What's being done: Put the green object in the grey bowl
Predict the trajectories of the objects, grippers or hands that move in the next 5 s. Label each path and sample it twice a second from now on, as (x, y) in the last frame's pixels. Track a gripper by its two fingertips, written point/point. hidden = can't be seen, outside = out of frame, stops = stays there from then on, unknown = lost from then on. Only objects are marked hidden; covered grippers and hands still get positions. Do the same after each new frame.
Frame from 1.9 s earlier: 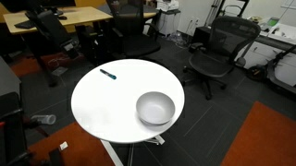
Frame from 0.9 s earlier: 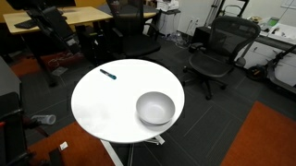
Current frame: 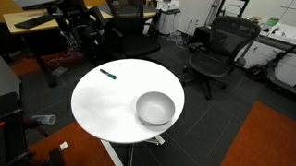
gripper: (103, 40)/(82, 43) (107, 43)/(87, 47) (107, 47)/(89, 53) (106, 51)/(90, 56) (106, 54)/(92, 60) (109, 59)/(95, 65) (114, 66)/(101, 72) (115, 70)/(102, 76) (114, 72)/(103, 77) (112, 74)/(107, 77) (111, 74)/(108, 75)

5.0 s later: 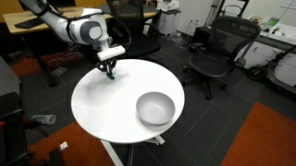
green marker: (109, 74) (117, 69) (126, 64) (137, 62) (147, 68) (153, 80) (151, 93) (156, 108) (157, 113) stops
gripper: (111, 74)/(108, 75) (118, 69)/(116, 70) (130, 61)/(127, 62) (140, 61)/(136, 61) (150, 69)/(146, 69) (152, 83)/(149, 82) (149, 97)/(146, 95) (151, 103)/(147, 100) (156, 104)/(143, 96) (156, 95)/(140, 87) (147, 84)/(132, 77)

